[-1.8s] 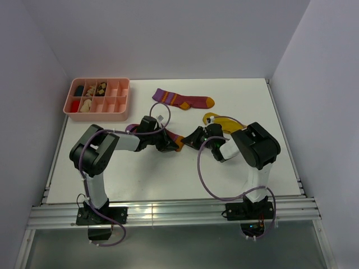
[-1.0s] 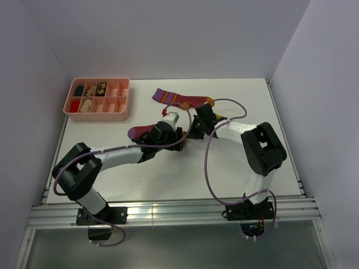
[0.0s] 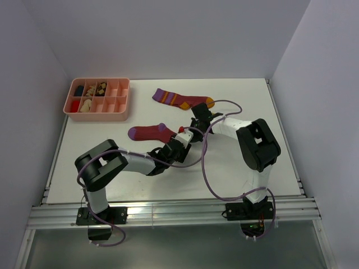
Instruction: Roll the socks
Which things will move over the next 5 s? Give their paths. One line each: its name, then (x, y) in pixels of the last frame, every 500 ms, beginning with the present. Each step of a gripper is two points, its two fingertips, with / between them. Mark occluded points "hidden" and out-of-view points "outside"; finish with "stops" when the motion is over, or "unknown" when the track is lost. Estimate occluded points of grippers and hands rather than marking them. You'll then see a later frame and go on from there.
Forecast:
robot's left gripper: (179, 146)/(186, 150) (181, 145)/(181, 145) (181, 145)/(181, 145) (177, 146)/(177, 146) (176, 147)/(176, 147) (175, 147)/(175, 147) (175, 147)/(175, 147) (169, 145)/(177, 142) (173, 138)/(183, 141) (177, 140)/(186, 143) (181, 144)/(181, 144)
robot's right gripper: (186, 141)/(186, 141) (185, 141)/(185, 141) (183, 134)/(188, 137) (184, 132)/(191, 137) (177, 139)/(183, 143) (177, 140)/(181, 143) (177, 141)/(177, 141) (182, 136)/(182, 136) (184, 139)/(184, 139) stops

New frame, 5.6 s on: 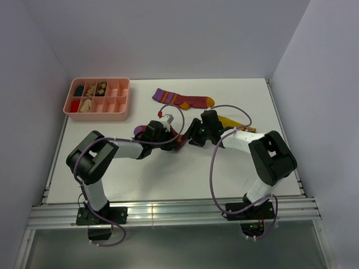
robot's left gripper: (179, 145)/(179, 145) (178, 146)/(178, 146) (178, 146)/(178, 146) (177, 145)/(177, 145) (173, 139)/(180, 140) (178, 139)/(185, 142) (182, 142)/(184, 143) (182, 143)/(182, 143) (180, 144)/(180, 144) stops
robot's right gripper: (182, 138)/(189, 142) (182, 138)/(188, 142) (179, 137)/(183, 140) (182, 138)/(182, 138) (186, 135)/(186, 135) (187, 138)/(187, 138) (187, 138)/(187, 138) (186, 138)/(189, 139) (188, 135)/(193, 138) (185, 136)/(190, 140) (185, 139)/(185, 139)

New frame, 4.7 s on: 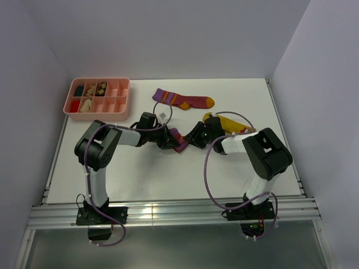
robot's left gripper: (180, 146)/(180, 146) (179, 145)/(179, 145) (172, 141)/(180, 141) (177, 135)/(187, 139) (179, 142)/(186, 147) (182, 144)/(182, 144) (177, 144)/(177, 144) (175, 146)/(175, 146) (174, 147)/(174, 147) (174, 147)/(174, 147) (169, 147)/(173, 144)
robot's right gripper: (184, 138)/(189, 142) (186, 138)/(186, 138) (186, 138)/(186, 138) (187, 139)/(187, 139) (186, 139)/(186, 139) (185, 138)/(185, 138) (184, 133)/(190, 136) (179, 133)/(188, 138) (175, 139)/(183, 143) (174, 139)/(179, 142) (176, 140)/(176, 140)

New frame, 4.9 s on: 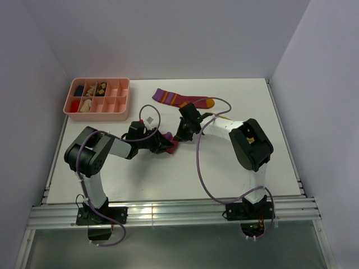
maroon sock with purple toe and heel: (157, 142) (157, 142) (157, 142) (157, 143) (155, 144) (149, 147) (144, 149) (142, 151) (142, 151) (149, 146) (157, 142)
robot's left gripper: (171, 148)/(174, 145) (163, 141)/(172, 141) (170, 143)/(180, 147) (171, 146)/(175, 148) (171, 147)/(171, 147) (162, 149)/(162, 149) (156, 152)/(156, 152) (155, 153)/(155, 153) (155, 153)/(155, 152) (148, 147)/(155, 142) (164, 139)/(174, 140)
robot's right gripper: (176, 140)/(176, 140) (176, 140)/(177, 140) (176, 140)/(177, 140) (175, 140)/(176, 141) (174, 140)/(178, 142) (170, 133)/(179, 137) (161, 142)/(171, 145) (155, 146)/(163, 148) (156, 147)/(156, 147) (163, 143)/(164, 143) (176, 139)/(177, 139)

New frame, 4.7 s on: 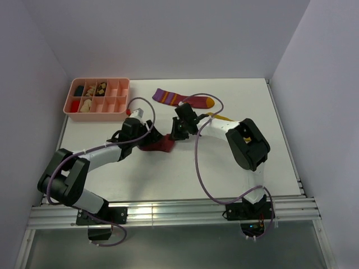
maroon sock with purple toe and heel: (154, 142) (160, 141) (161, 141) (160, 142) (156, 146) (151, 147) (150, 147) (151, 146) (156, 143) (164, 142) (165, 143)
robot's left gripper: (153, 139)/(162, 136) (168, 142)/(179, 145) (171, 142)/(179, 145) (175, 145)/(175, 145) (162, 147)/(162, 147) (160, 148)/(160, 148) (159, 148)/(159, 148) (158, 148)/(159, 148) (151, 145)/(161, 141) (163, 142)/(175, 143) (171, 142)/(181, 144)
robot's right gripper: (171, 139)/(173, 139) (177, 139)/(178, 140) (177, 139)/(179, 140) (177, 140)/(178, 140) (171, 133)/(181, 137) (164, 141)/(175, 144) (158, 142)/(168, 145) (162, 143)/(162, 143) (170, 138)/(171, 138) (176, 139)/(178, 139) (176, 139)/(177, 139)

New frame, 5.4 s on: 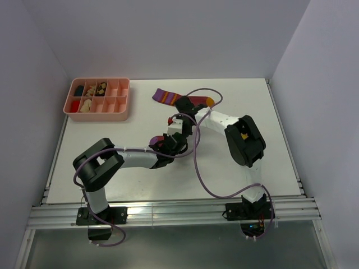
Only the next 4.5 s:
maroon sock with purple toe and heel: (165, 143) (160, 145) (156, 147) (151, 148) (154, 145) (158, 142) hidden hidden (165, 142) (160, 143)
robot's left gripper: (176, 142)/(176, 142) (164, 144)/(164, 144) (155, 148)/(155, 148) (154, 149)/(154, 149) (155, 149)/(156, 147) (152, 142)/(160, 137) (162, 143)/(174, 143) (170, 138)/(180, 139) (174, 142)/(174, 142) (161, 144)/(161, 144)
robot's right gripper: (176, 139)/(177, 139) (169, 135)/(180, 138) (164, 137)/(175, 140) (156, 144)/(165, 147) (158, 144)/(158, 144) (169, 137)/(170, 137) (175, 137)/(176, 137) (174, 137)/(176, 138) (174, 140)/(176, 140) (169, 131)/(180, 135)

